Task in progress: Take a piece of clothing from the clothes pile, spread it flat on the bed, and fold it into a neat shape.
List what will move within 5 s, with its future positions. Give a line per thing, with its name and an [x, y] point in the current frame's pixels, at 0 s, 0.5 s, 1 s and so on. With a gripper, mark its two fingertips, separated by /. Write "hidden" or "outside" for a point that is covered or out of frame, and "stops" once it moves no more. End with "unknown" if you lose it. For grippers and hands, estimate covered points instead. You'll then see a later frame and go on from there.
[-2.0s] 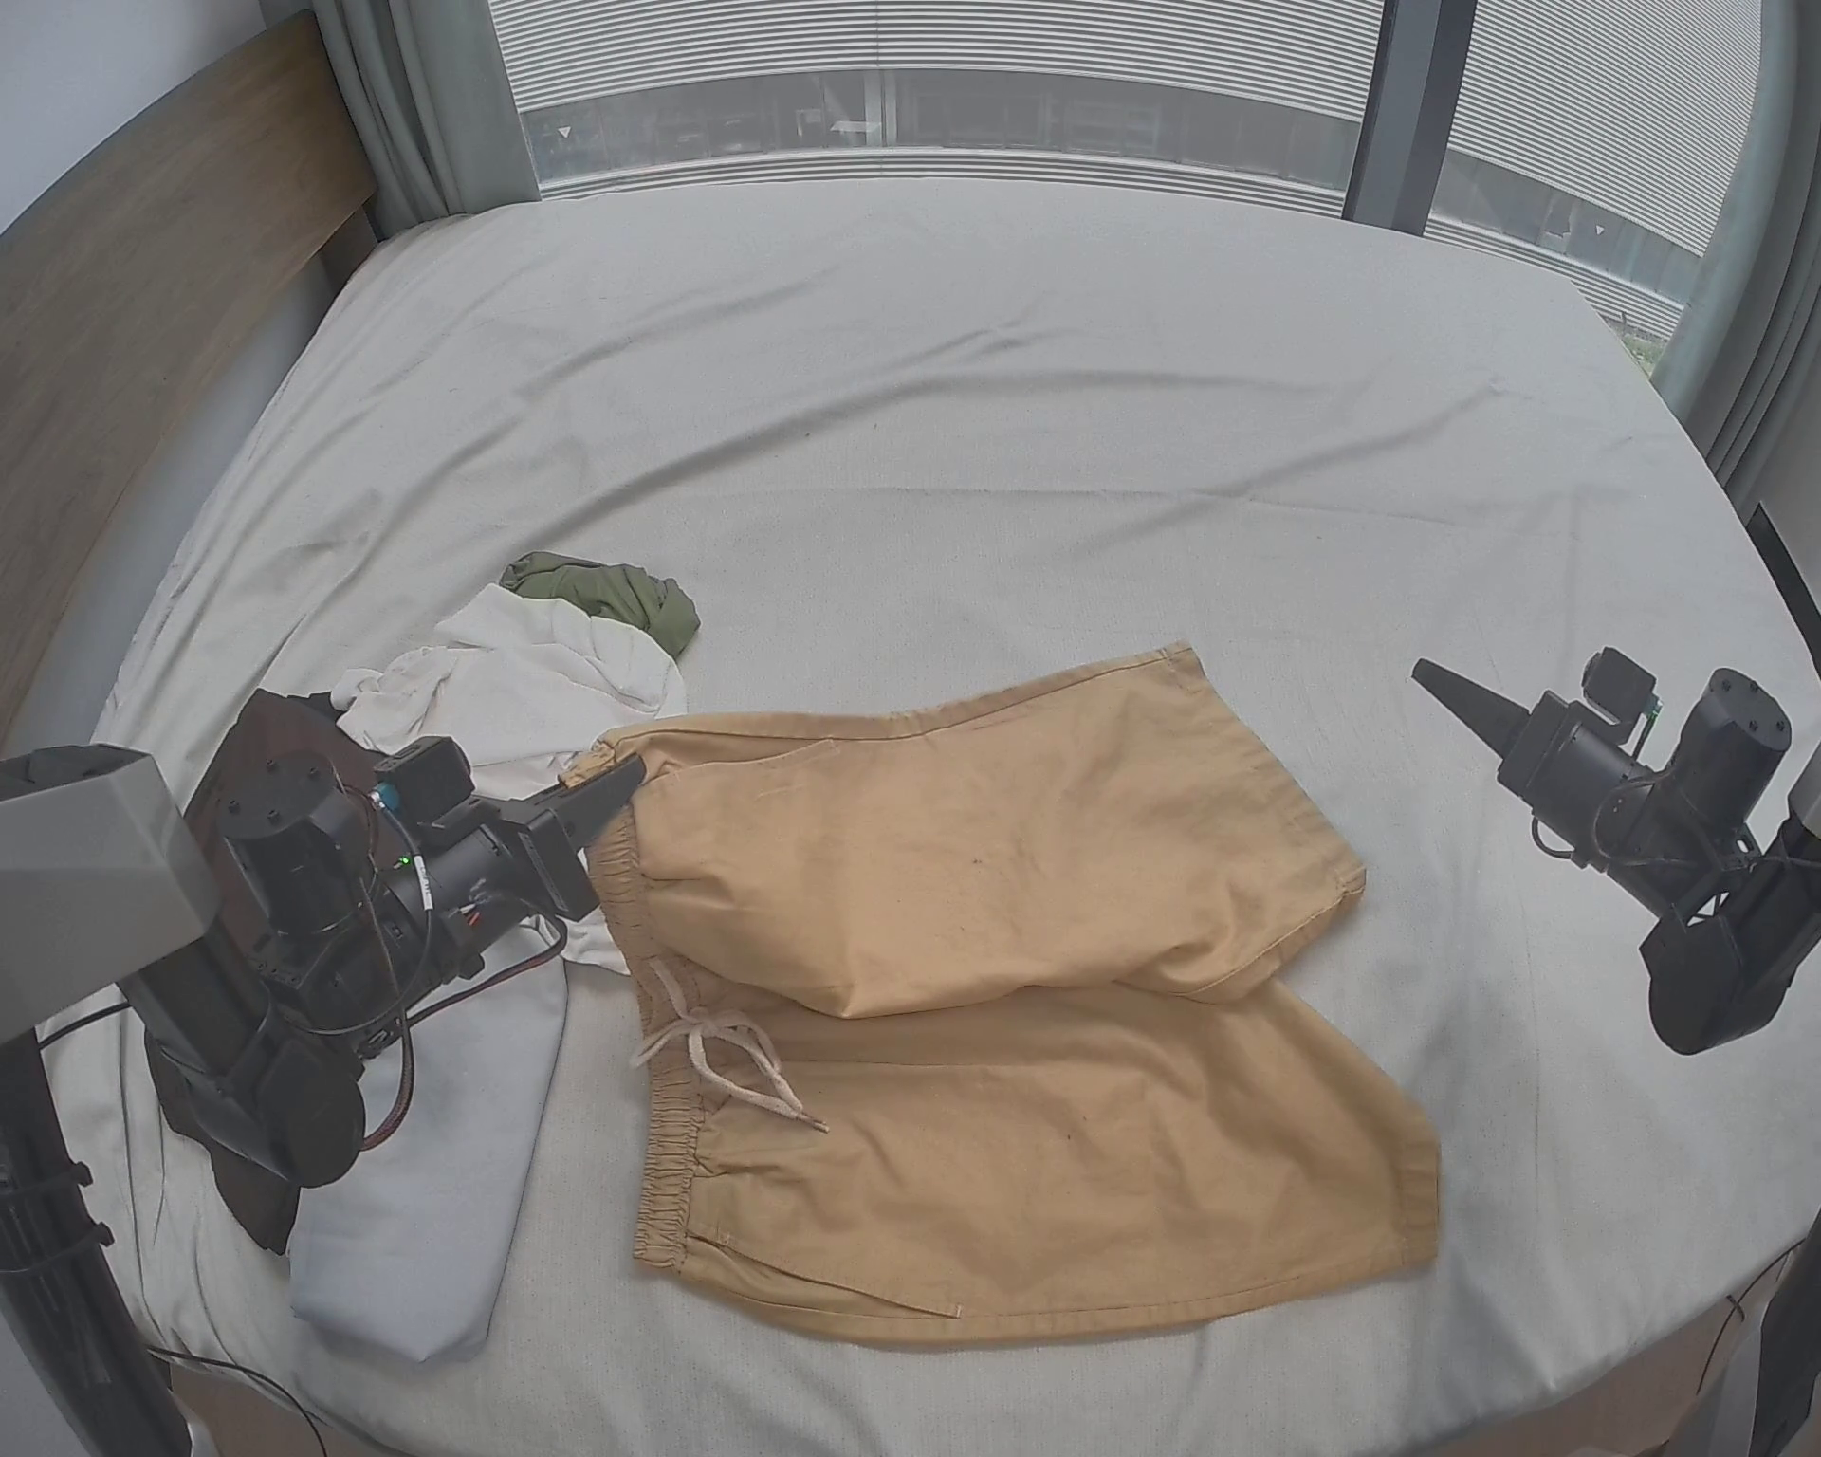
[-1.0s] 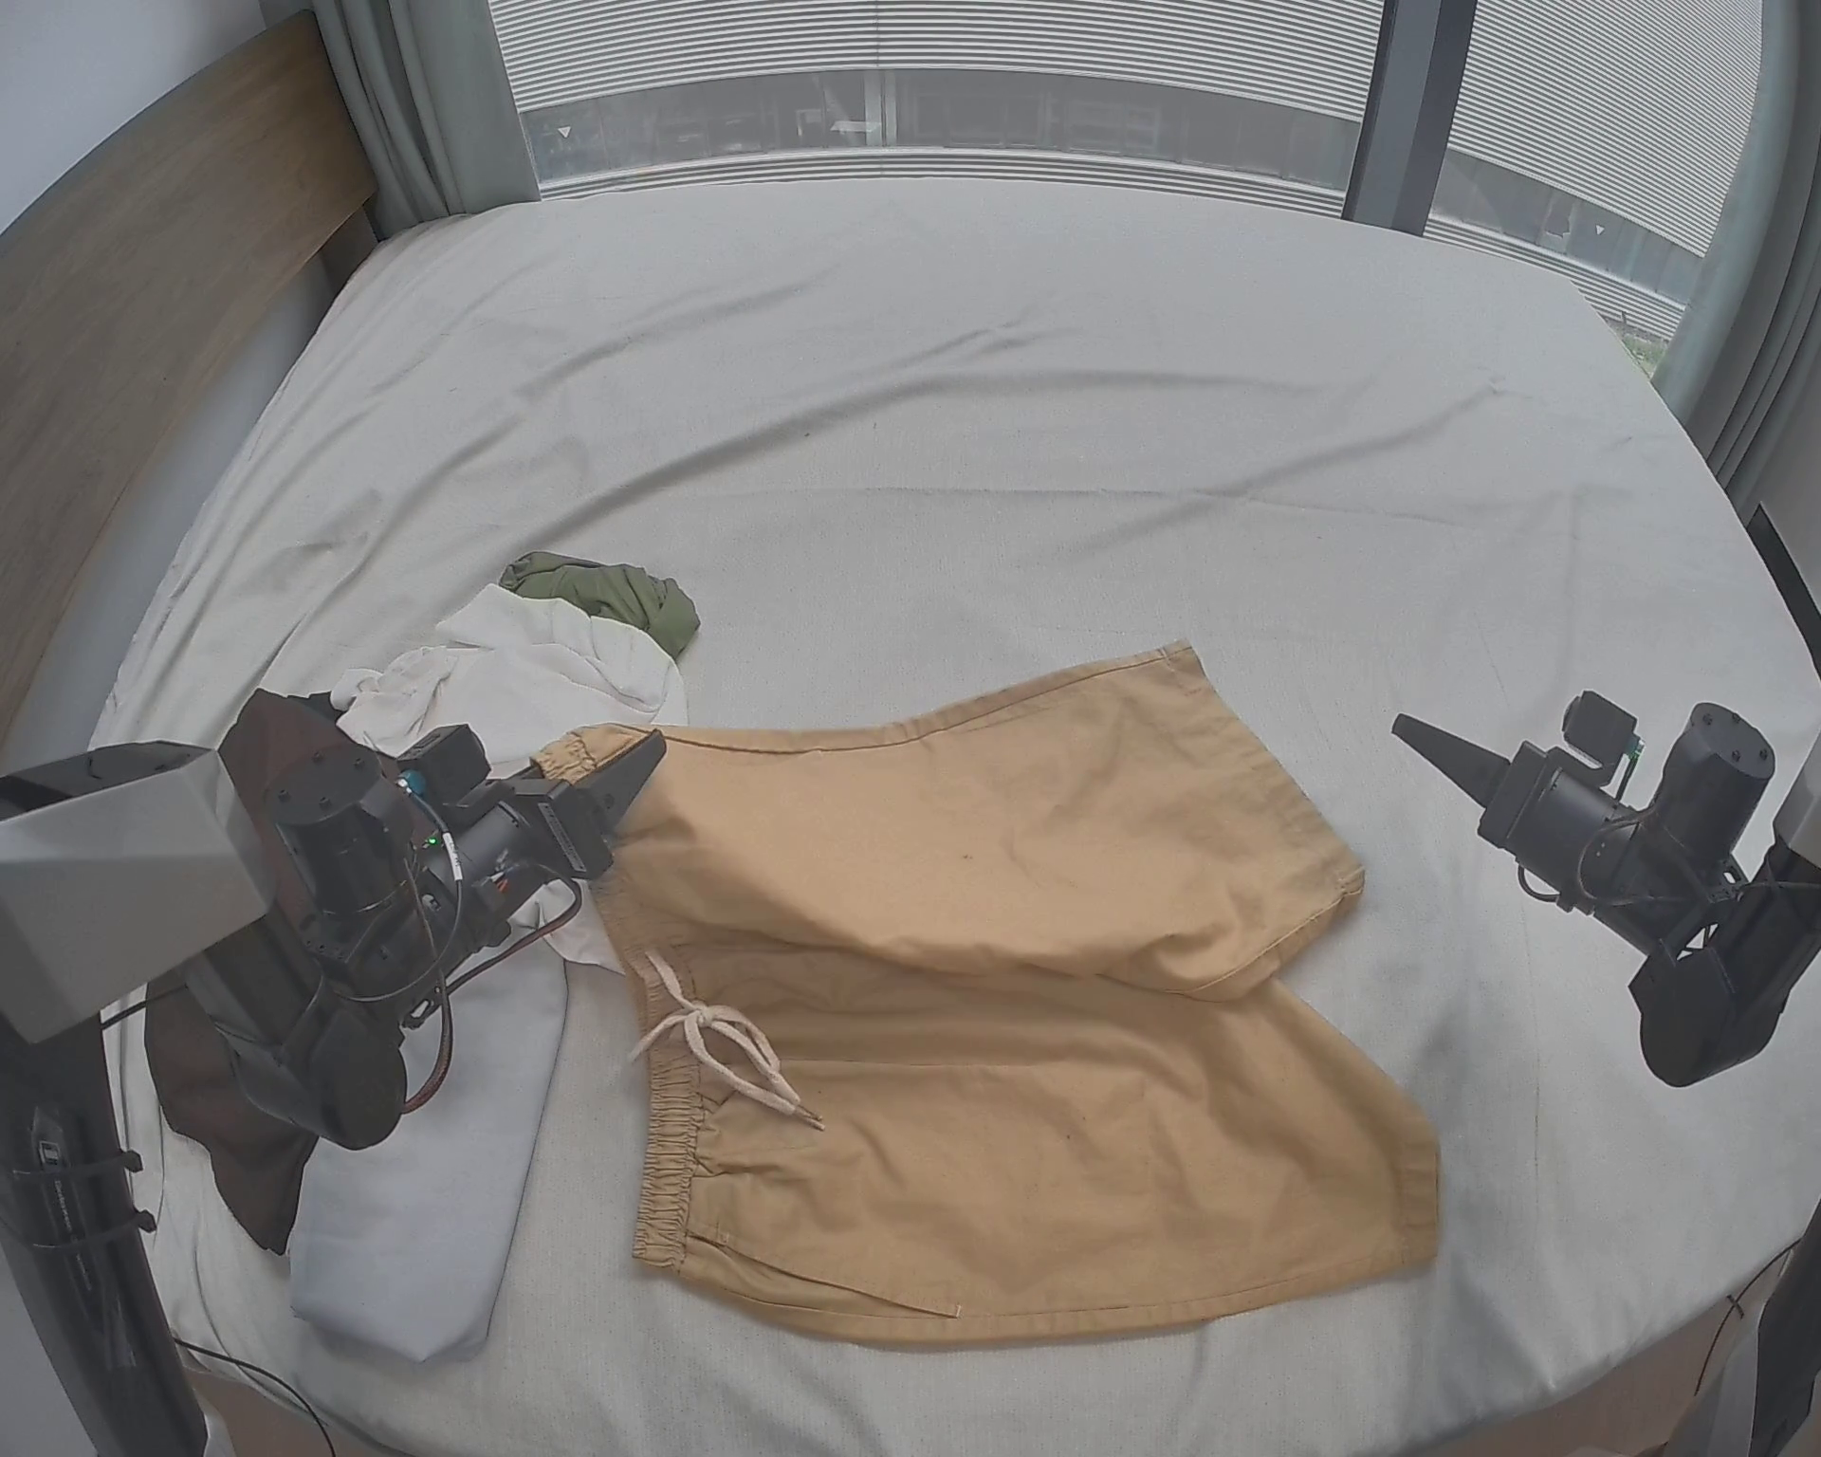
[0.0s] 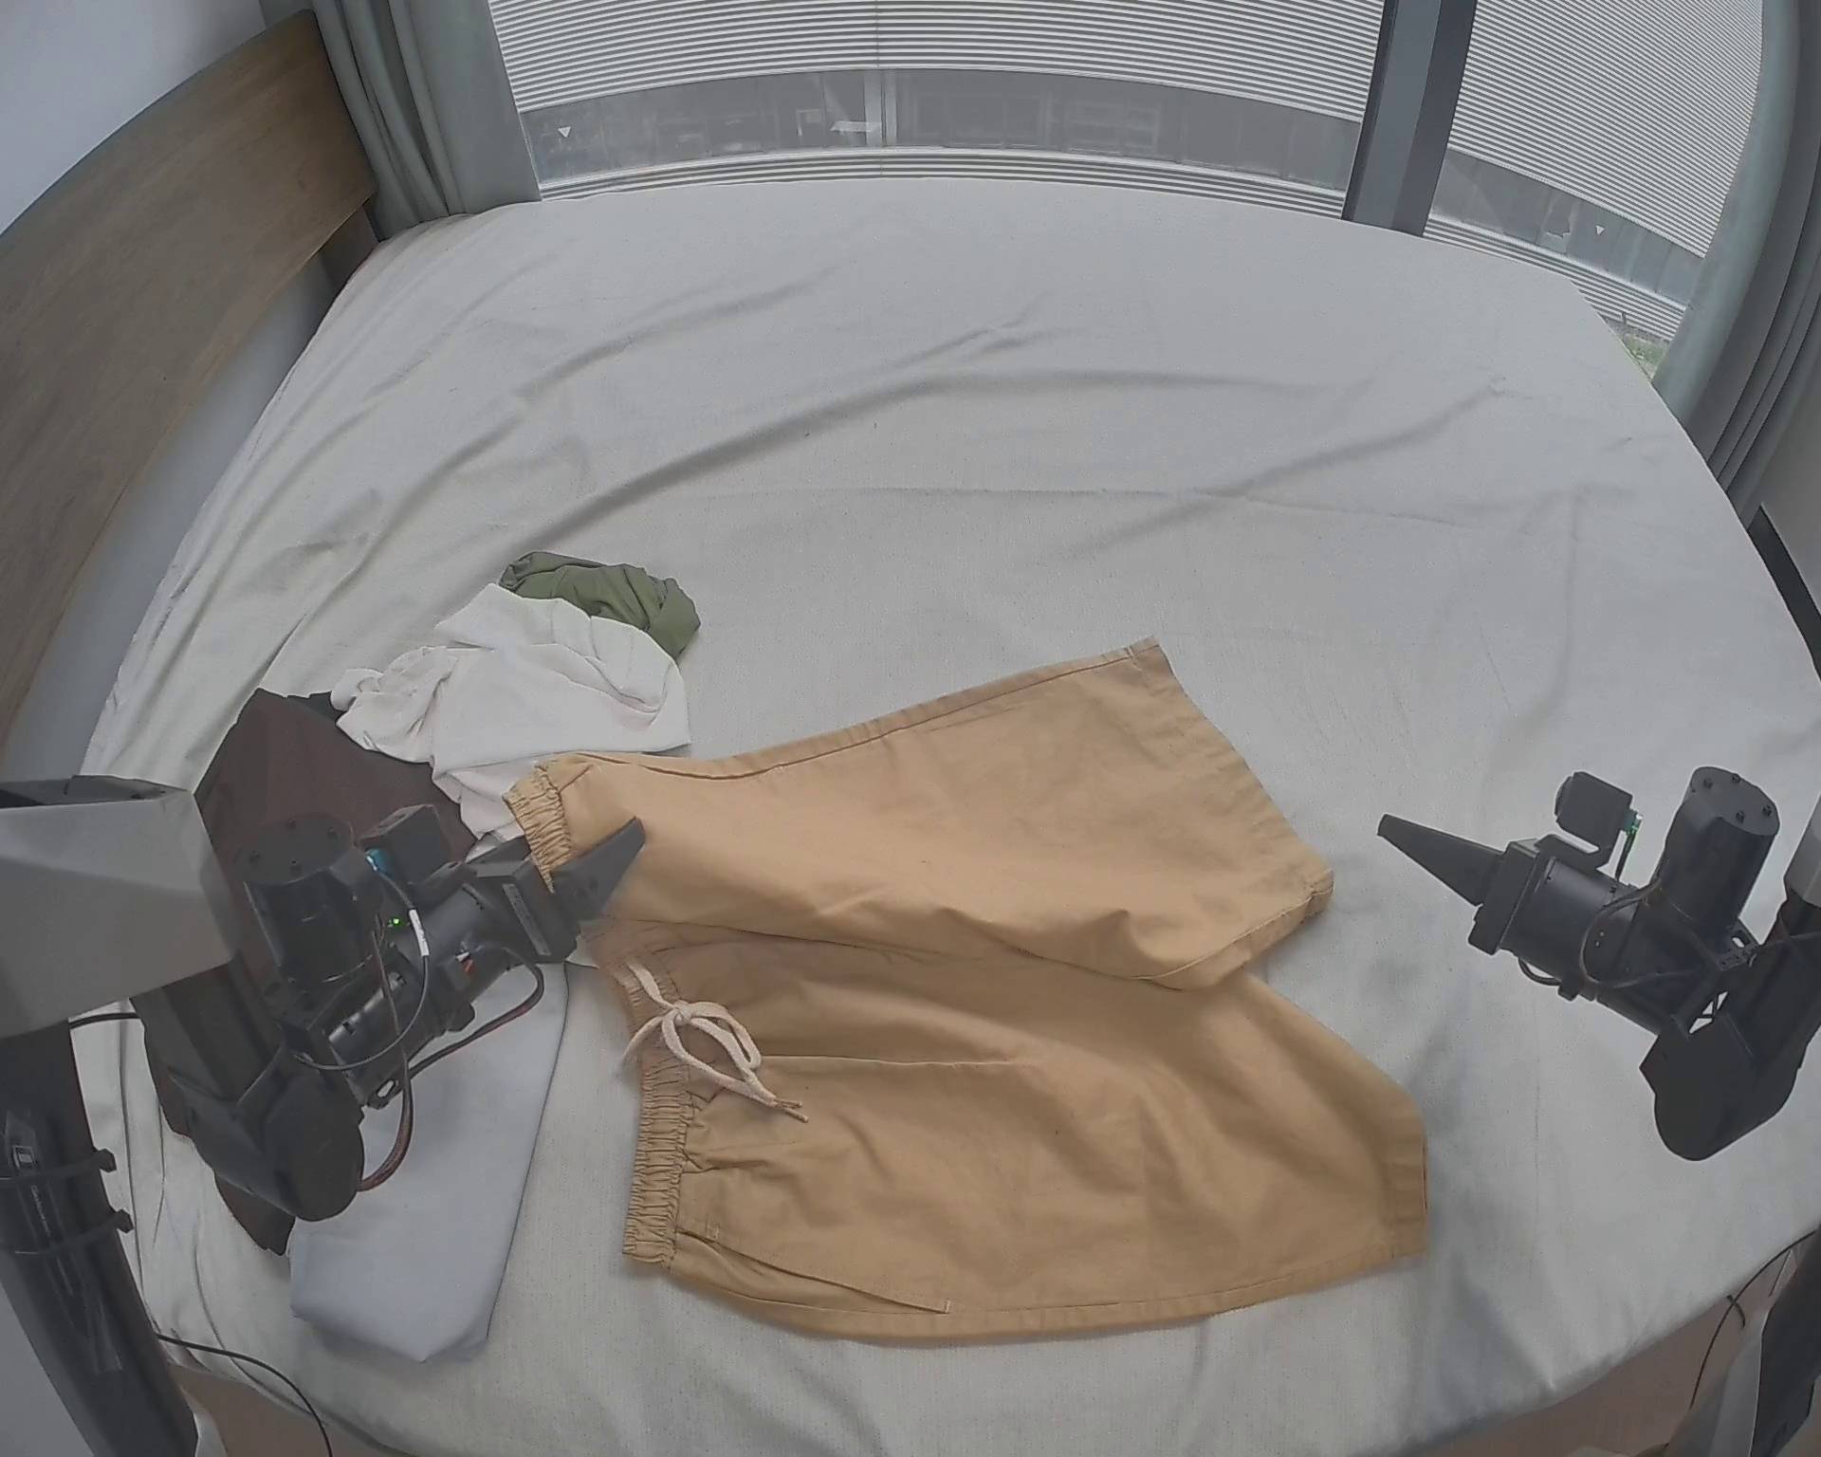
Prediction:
robot's left gripper: [530, 850]/[635, 840] [519, 998]/[618, 1015] [539, 1068]/[637, 1107] [565, 1139]/[666, 1187] [598, 1180]/[697, 1230] [604, 1186]/[704, 1238] [605, 1187]/[704, 1238] [605, 1184]/[704, 1236] [602, 1172]/[702, 1226] stops
robot's right gripper: [1389, 819]/[1392, 819] [1382, 940]/[1437, 923] [1393, 1031]/[1451, 1021] [1362, 1116]/[1423, 1112] [1331, 1141]/[1386, 1135] [1320, 1092]/[1362, 1087] [1301, 1070]/[1336, 1055] [1243, 1113]/[1246, 1111] [1111, 1172]/[1115, 1171] [1092, 1195]/[1166, 1159] [1201, 1107]/[1277, 1085]

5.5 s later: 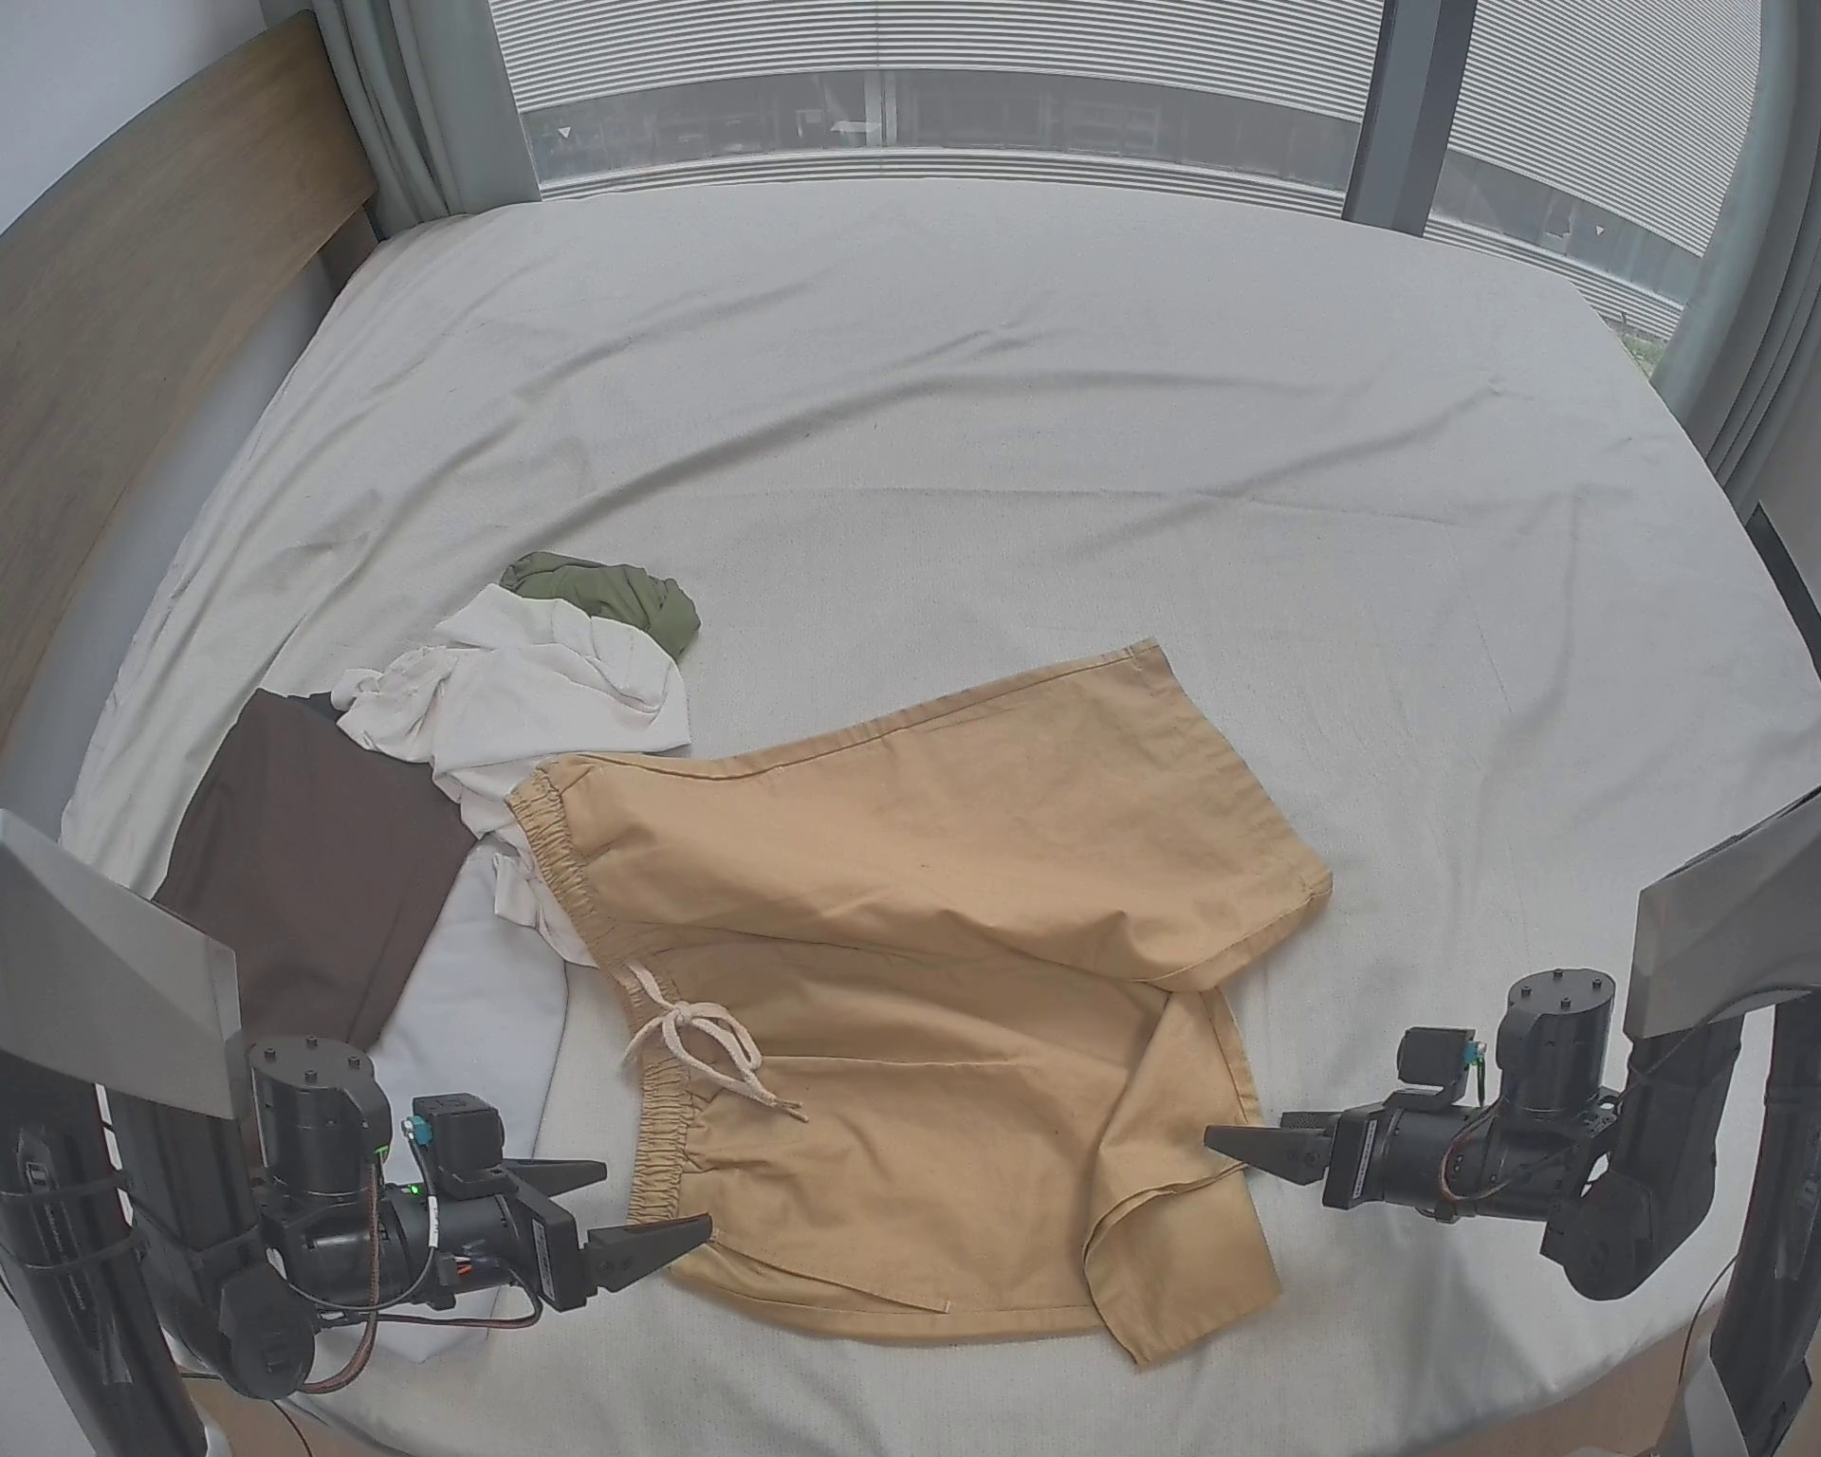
tan drawstring shorts: [945, 996] [945, 996] [957, 1000] [978, 1006] stops
robot's left gripper: [605, 1170]/[705, 1225] [605, 1170]/[705, 1225] [608, 1173]/[708, 1229] [618, 1184]/[718, 1240] [622, 1195]/[722, 1251] [625, 1204]/[723, 1249] [631, 1232]/[728, 1265] [676, 1240]/[687, 1243] [624, 1215]/[632, 1216] [625, 1217]/[634, 1219] [649, 1226]/[658, 1228]
robot's right gripper: [1211, 1130]/[1286, 1117] [1227, 1140]/[1236, 1139] [1315, 1040]/[1319, 1040] [1383, 956]/[1386, 957] [1379, 941]/[1395, 945] [1404, 852]/[1463, 870] [1397, 855]/[1456, 872] [1395, 883]/[1457, 895] [1363, 1041]/[1435, 1033] [1344, 1156]/[1420, 1131] [1323, 1238]/[1401, 1212]

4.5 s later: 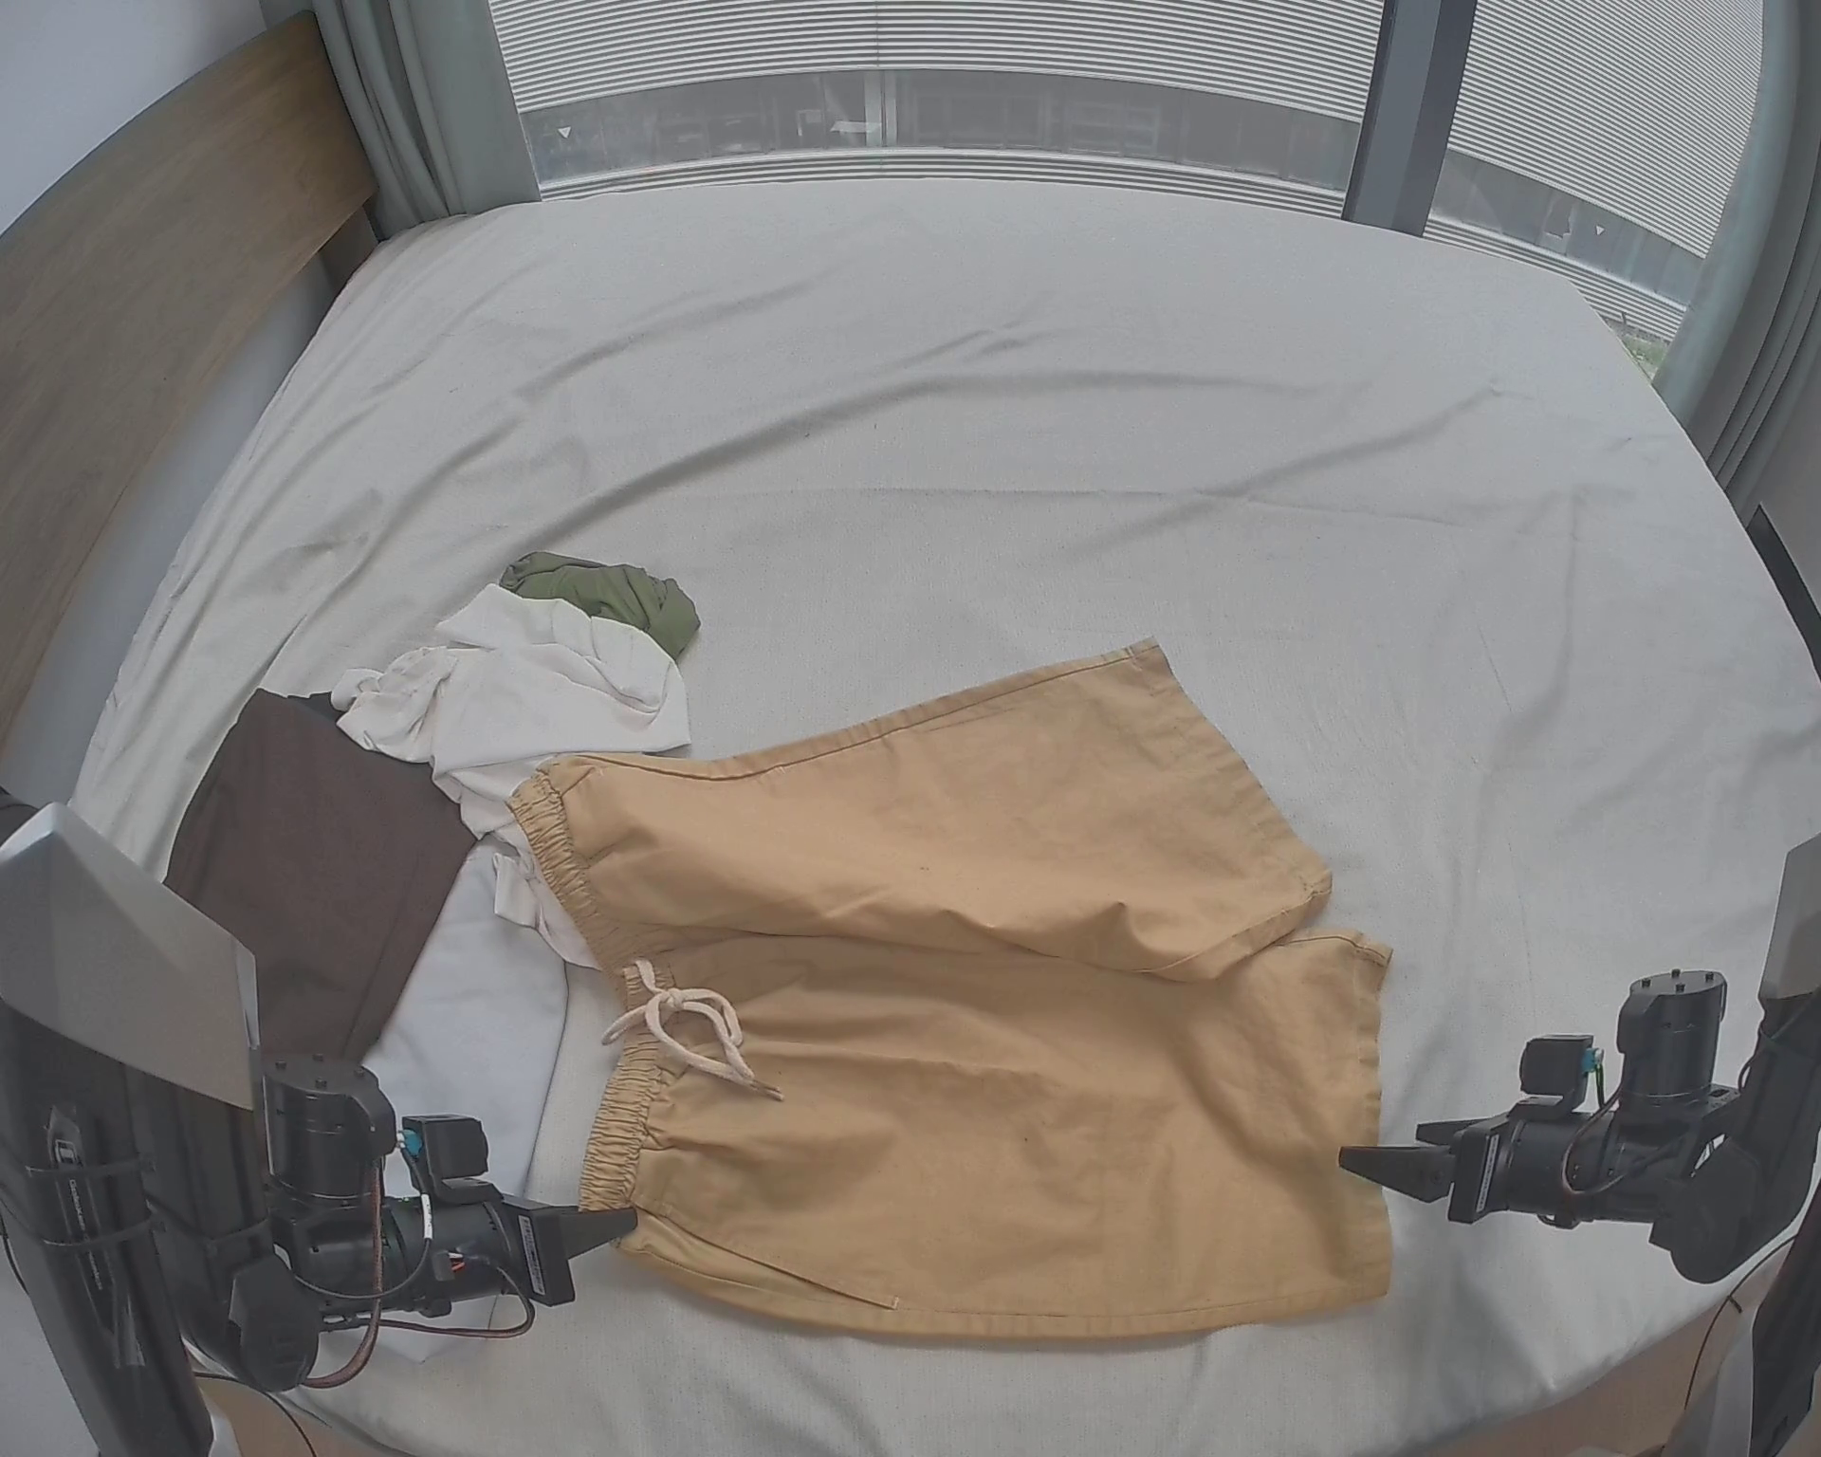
tan drawstring shorts: [967, 1010] [970, 1010] [970, 1010] [969, 1013] [967, 1016] [962, 1053] [954, 1042] [935, 1013] [926, 977] [923, 950] [931, 910]
robot's left gripper: [625, 1217]/[634, 1219] [649, 1226]/[658, 1228] [649, 1220]/[657, 1223] [648, 1217]/[656, 1219] [622, 1224]/[630, 1225] [591, 1319]/[600, 1321] [564, 1263]/[572, 1265] [529, 1211]/[536, 1213] [535, 1189]/[542, 1190] [537, 1207]/[545, 1206] [540, 1115]/[547, 1112]
robot's right gripper: [1344, 1156]/[1420, 1131] [1323, 1238]/[1401, 1212] [1310, 1281]/[1389, 1255] [1340, 1282]/[1350, 1279] [1359, 1293]/[1363, 1292] [1365, 1318]/[1369, 1316] [1385, 1181]/[1389, 1180] [1439, 988]/[1442, 988] [1450, 897]/[1452, 897] [1440, 833]/[1443, 834] [1406, 728]/[1409, 730]

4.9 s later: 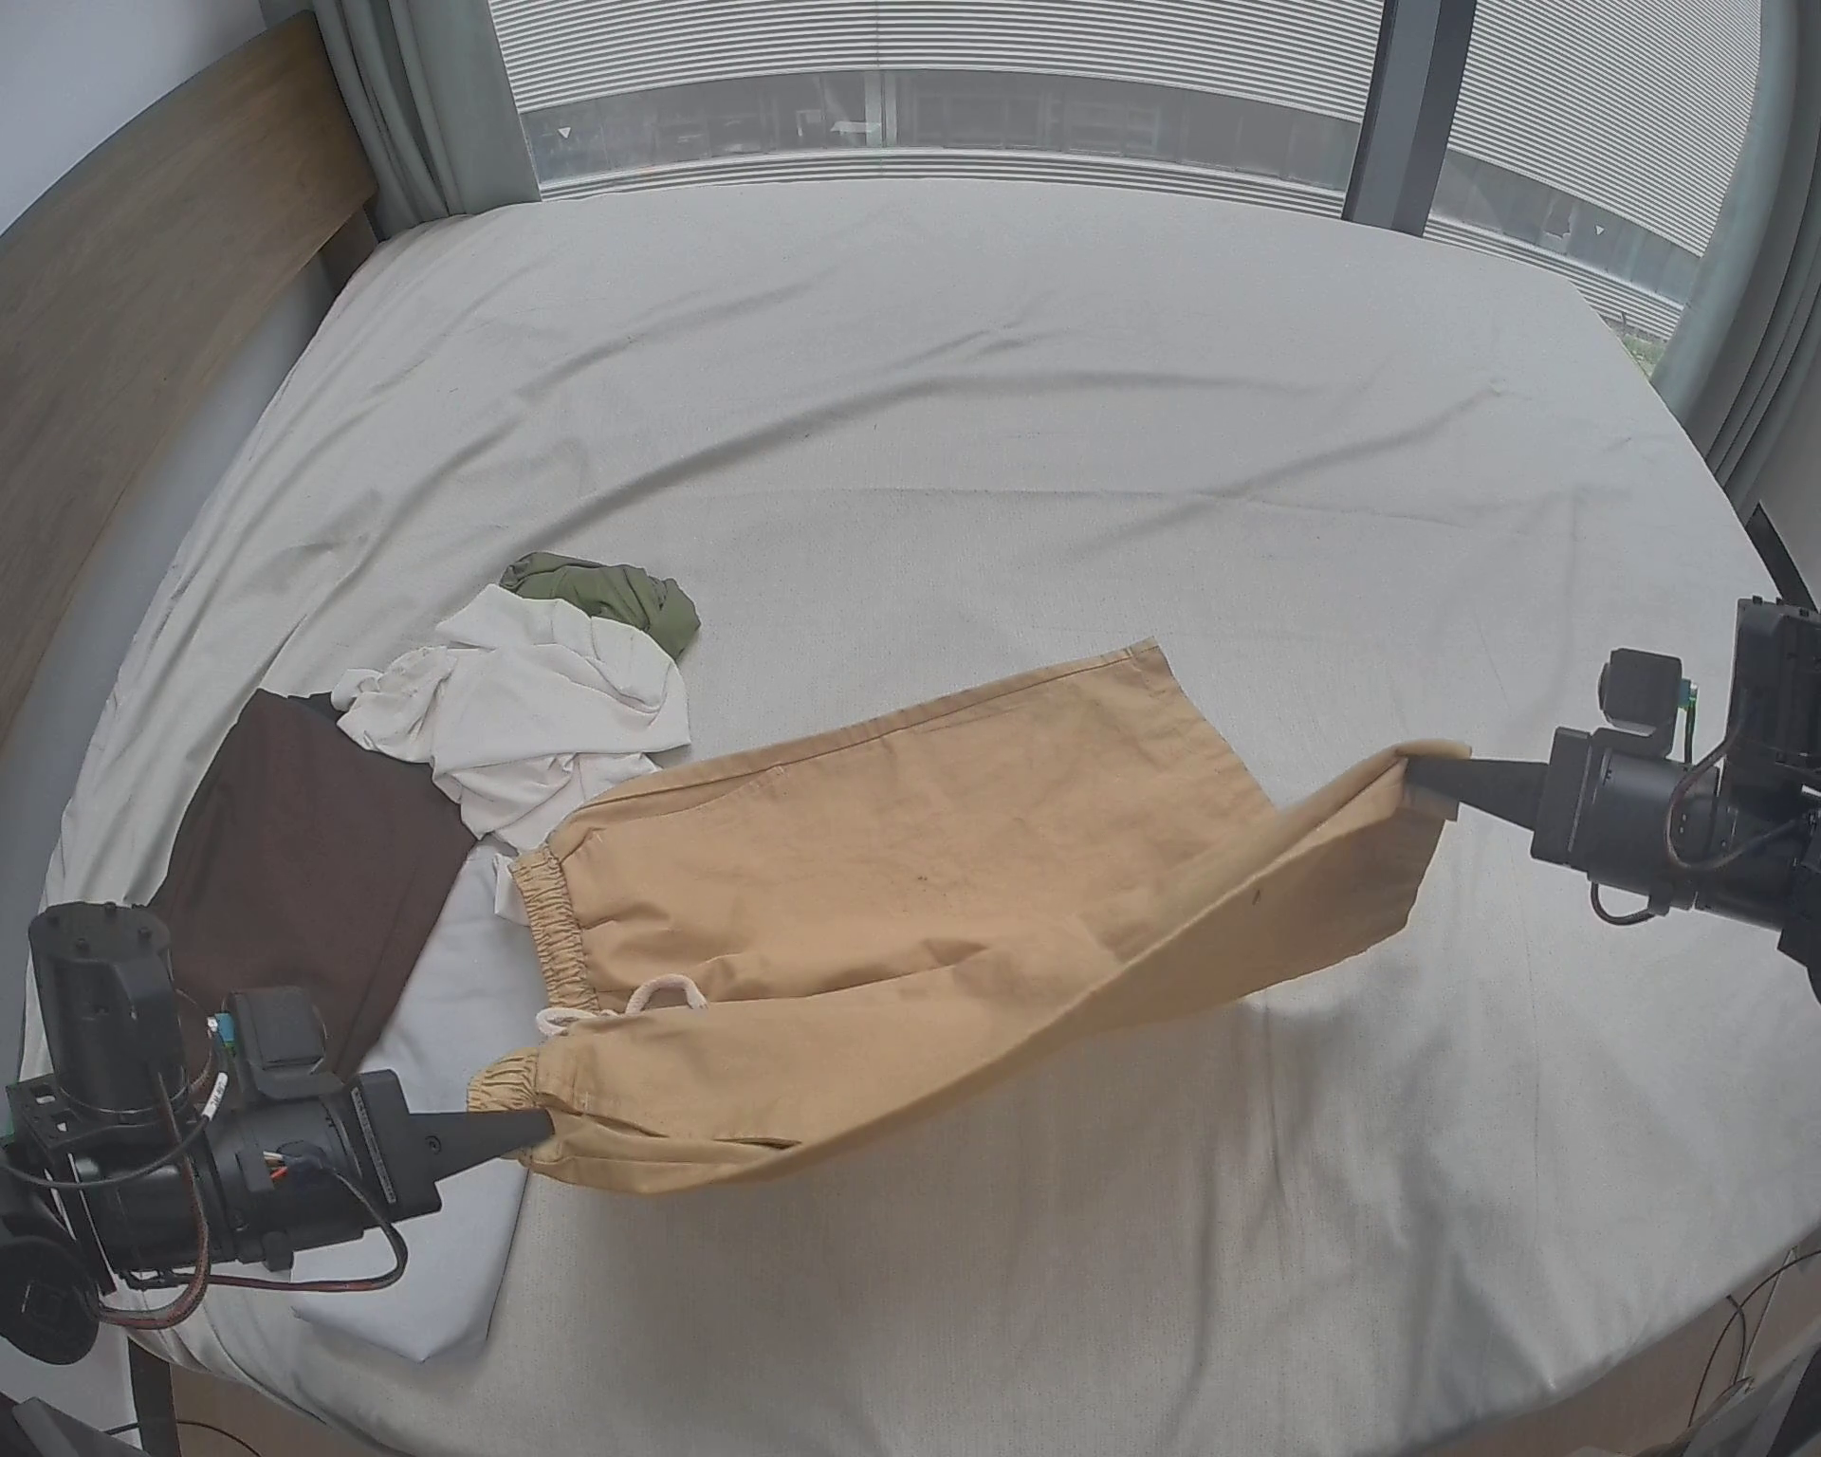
tan drawstring shorts: [928, 914] [944, 895] [952, 884] [952, 877] [949, 870] [938, 873] [922, 882] stops
robot's left gripper: [538, 1120]/[545, 1116] [549, 1099]/[557, 1095] [550, 1066]/[558, 1061] [534, 1041]/[541, 1035] [532, 971]/[538, 964] [548, 958]/[554, 951] [507, 949]/[562, 874] [504, 909]/[565, 806] [536, 879]/[569, 794] [515, 899]/[597, 949] [492, 876]/[586, 956]
robot's right gripper: [1413, 748]/[1416, 750] [1377, 680]/[1380, 681] [1355, 679]/[1358, 681] [1324, 650]/[1328, 652] [1281, 615]/[1284, 617] [1243, 603]/[1247, 605] [1194, 572]/[1268, 606] [1253, 598]/[1325, 638] [1326, 686]/[1379, 727] [1330, 796]/[1369, 824] [1268, 909]/[1317, 938]

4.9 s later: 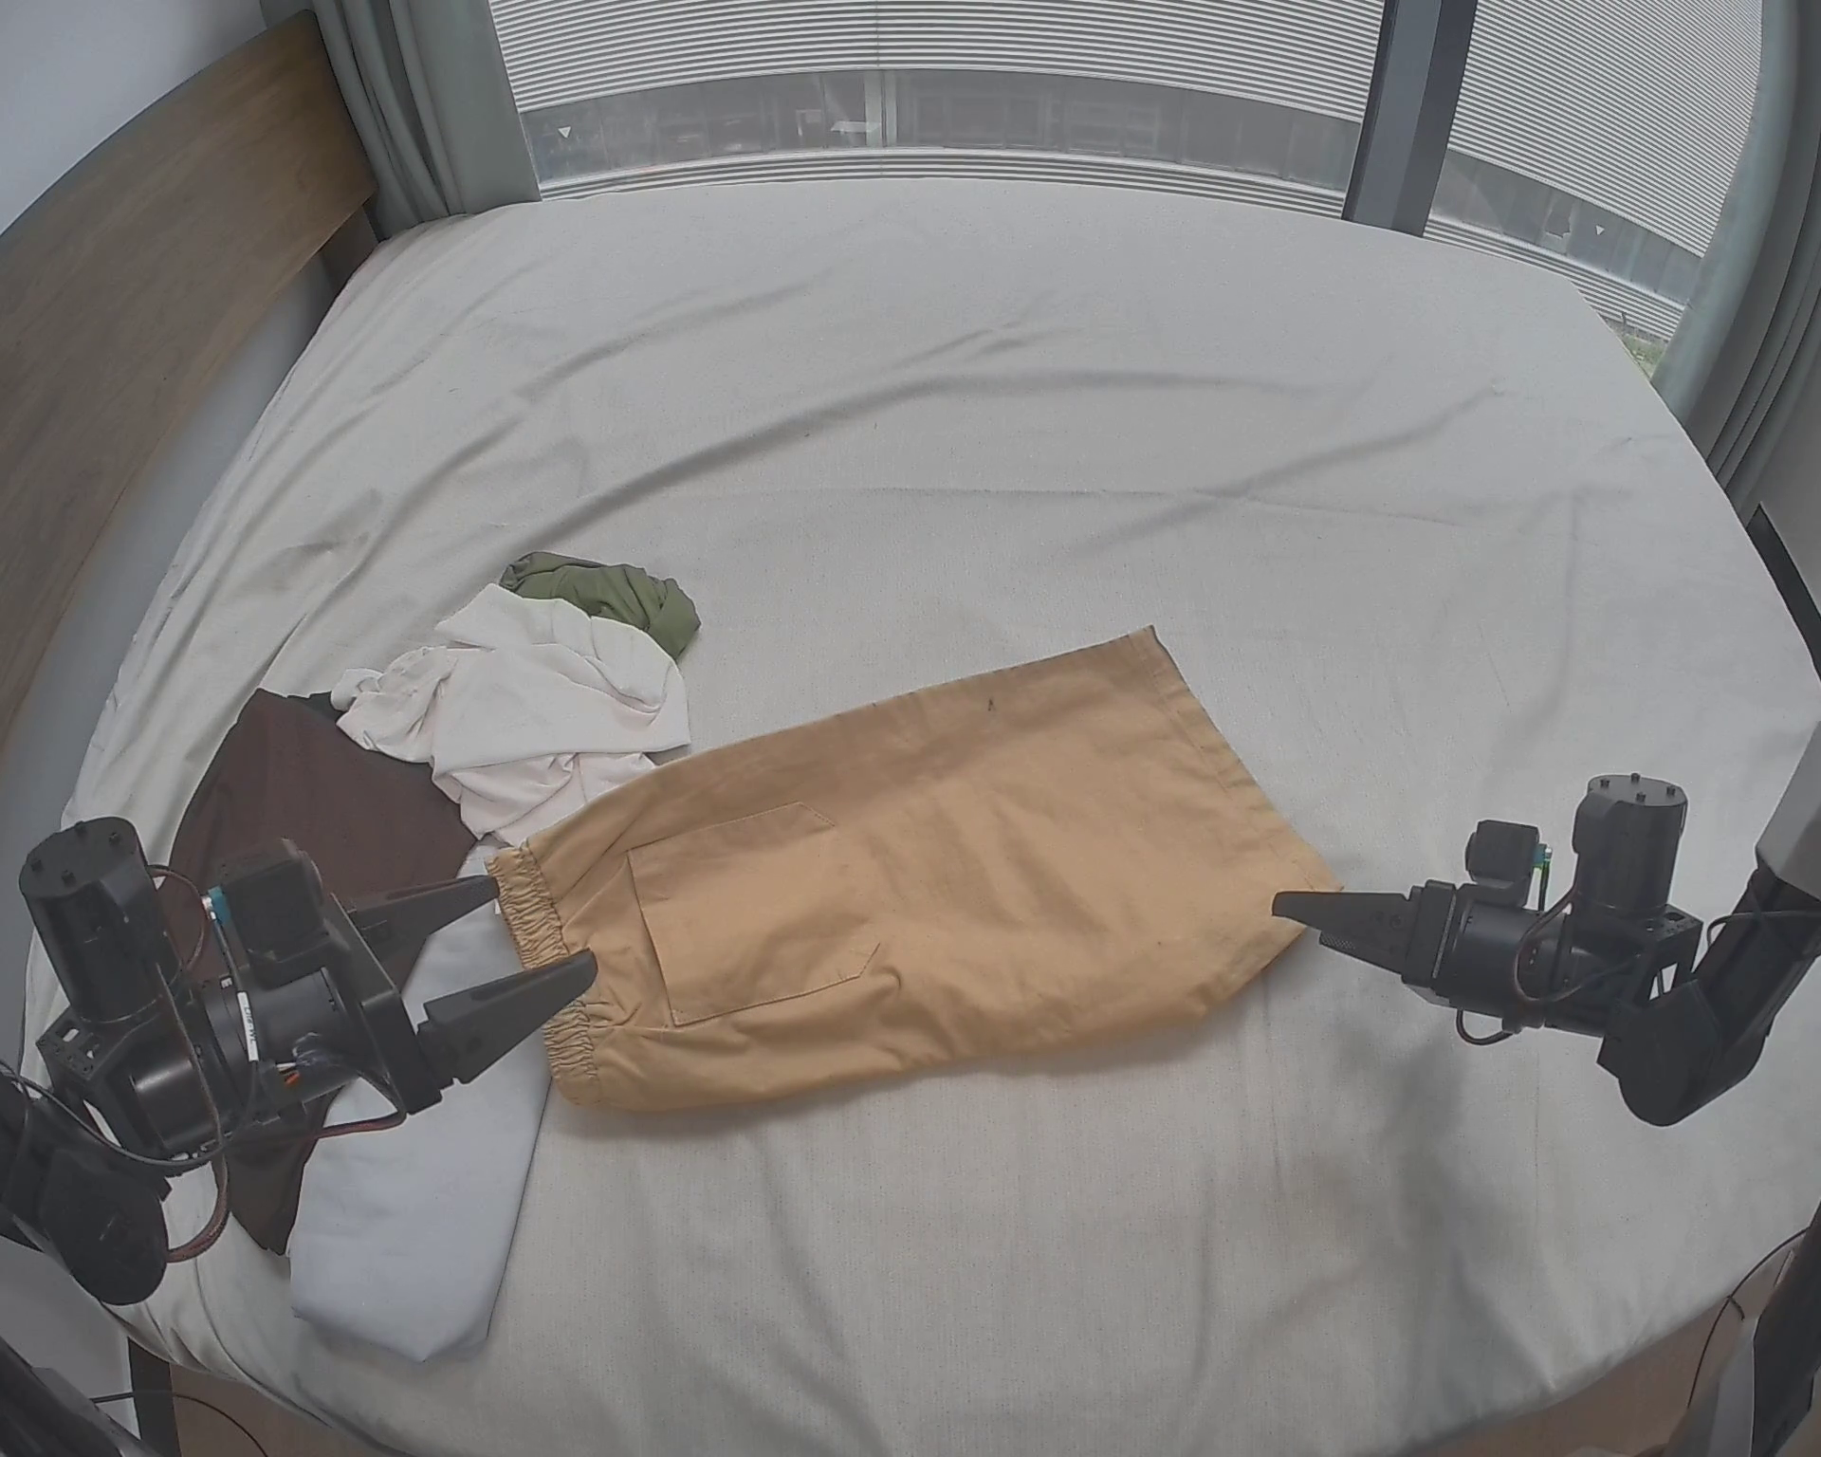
tan drawstring shorts: [913, 882] [913, 882] [913, 882] [913, 882] [927, 900] [961, 945] [995, 990] [1045, 1047] [1056, 1065] stops
robot's left gripper: [492, 879]/[585, 957] [505, 918]/[597, 991] [509, 929]/[600, 1001] [510, 929]/[601, 1001] [512, 931]/[603, 1002] [513, 930]/[603, 998] [529, 940]/[618, 1013] [535, 950]/[625, 1024] [539, 965]/[627, 1033] [551, 999]/[637, 1064] [554, 1027]/[640, 1083]
robot's right gripper: [1277, 900]/[1324, 930] [1239, 910]/[1293, 942] [1185, 871]/[1229, 909] [1151, 883]/[1197, 921] [1172, 910]/[1180, 916] [1201, 947]/[1204, 948] [1260, 1077]/[1263, 1077] [1321, 1157]/[1325, 1157] [1288, 1162]/[1358, 1152] [1400, 1076]/[1474, 1080] [1396, 943]/[1467, 937]

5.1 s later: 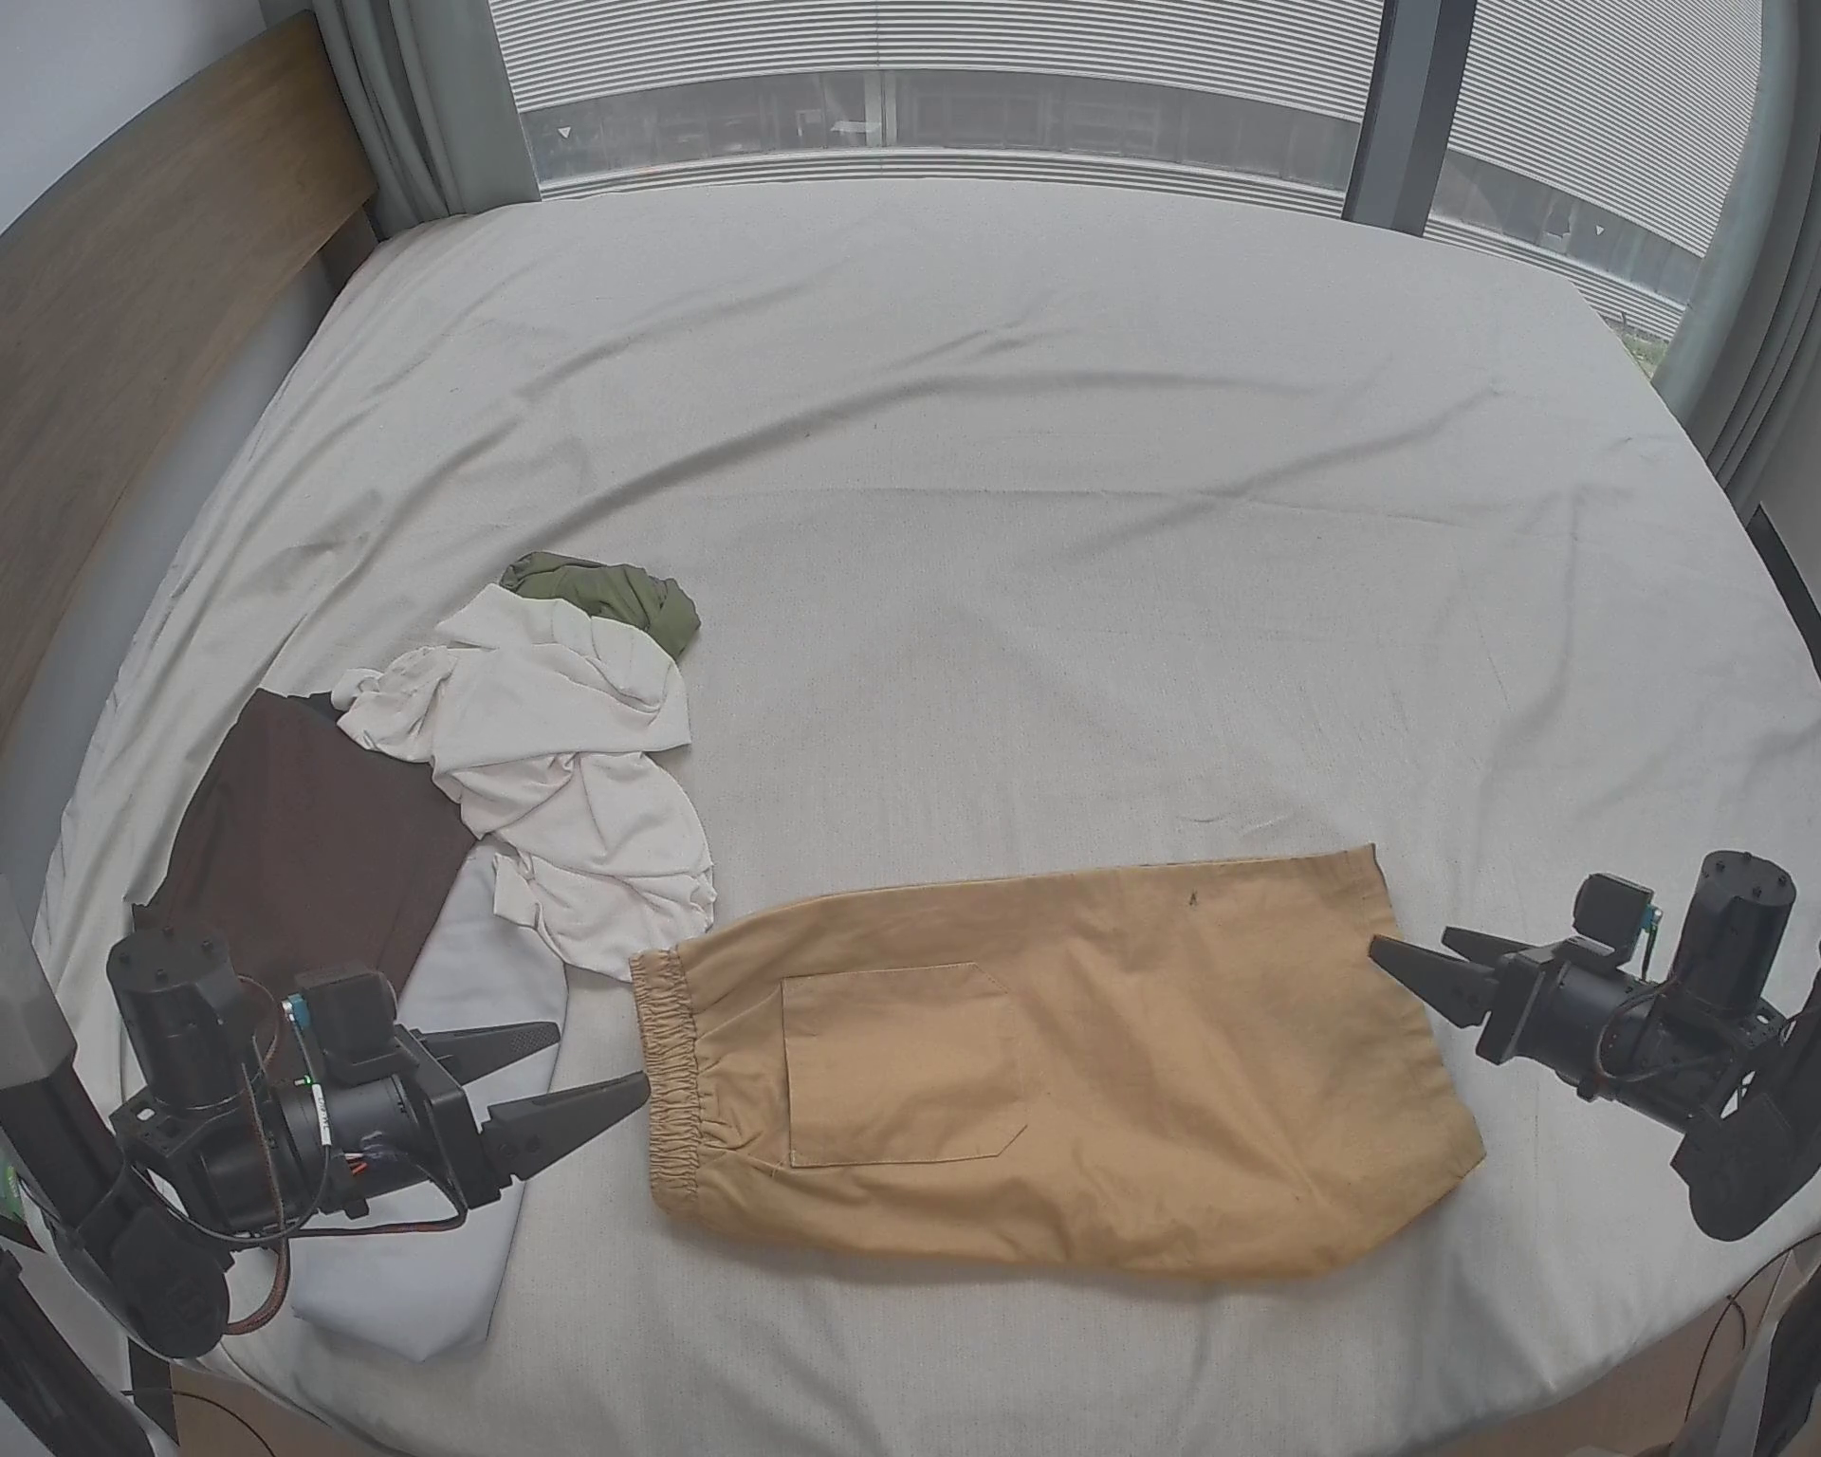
tan drawstring shorts: [1056, 1070] [1056, 1070] [1056, 1070] [1056, 1070] [1056, 1070] [1056, 1070] [1056, 1070] [1056, 1070] [1016, 1076] [957, 1096] [916, 1096]
robot's left gripper: [556, 1030]/[641, 1084] [572, 1071]/[658, 1116] [577, 1093]/[663, 1131] [592, 1121]/[677, 1154] [628, 1124]/[722, 1150] [686, 1111]/[779, 1116] [725, 1084]/[820, 1074] [745, 1080]/[768, 1077] [696, 1091]/[708, 1088] [618, 1110]/[630, 1109] [586, 1074]/[598, 1073]
robot's right gripper: [1367, 930]/[1438, 917] [1280, 966]/[1349, 942] [1237, 1009]/[1307, 982] [1223, 1026]/[1295, 997] [1217, 1032]/[1289, 1002] [1218, 1033]/[1290, 1002] [1217, 1034]/[1289, 1003] [1210, 1040]/[1282, 1008] [1199, 1056]/[1271, 1020] [1178, 1087]/[1251, 1045] [1176, 1094]/[1249, 1052]

